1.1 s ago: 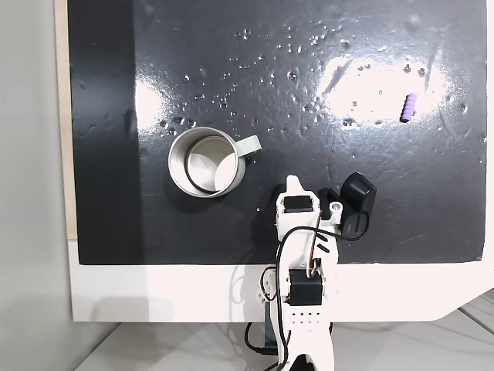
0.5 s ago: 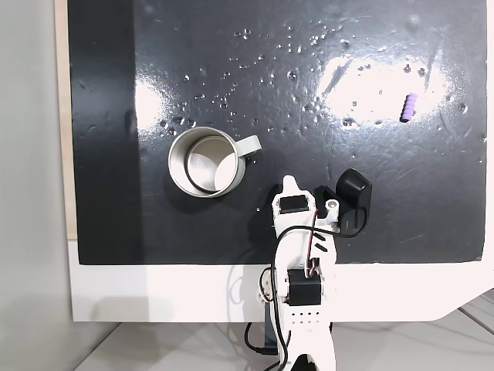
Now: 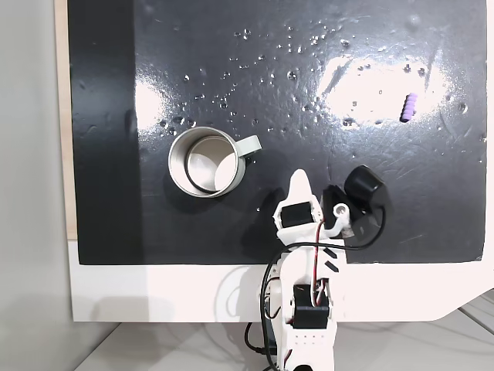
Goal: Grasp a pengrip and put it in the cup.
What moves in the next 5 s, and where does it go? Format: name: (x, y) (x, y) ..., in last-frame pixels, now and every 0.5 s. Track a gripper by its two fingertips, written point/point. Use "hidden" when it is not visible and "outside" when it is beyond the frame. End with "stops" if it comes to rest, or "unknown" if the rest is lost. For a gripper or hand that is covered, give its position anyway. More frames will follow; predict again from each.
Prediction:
gripper: (304, 171)/(304, 171) (329, 177)/(329, 177) (396, 148)/(396, 148) (438, 117)/(438, 117) (439, 114)/(439, 114) (448, 109)/(433, 103) (434, 117)/(402, 103) (435, 105)/(406, 92) (425, 102)/(397, 89) (413, 104)/(387, 93) (412, 103)/(403, 99)

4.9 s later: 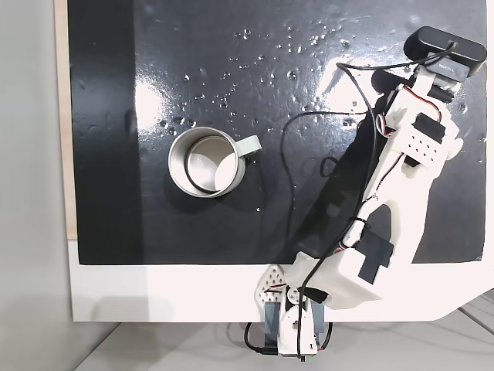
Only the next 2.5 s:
purple pen grip: hidden hidden hidden hidden (237, 133) (215, 149)
gripper: (411, 104)/(397, 98) (412, 102)/(410, 101) (412, 98)/(411, 97) (376, 86)/(376, 85) (254, 112)/(253, 111) (210, 147)/(209, 147)

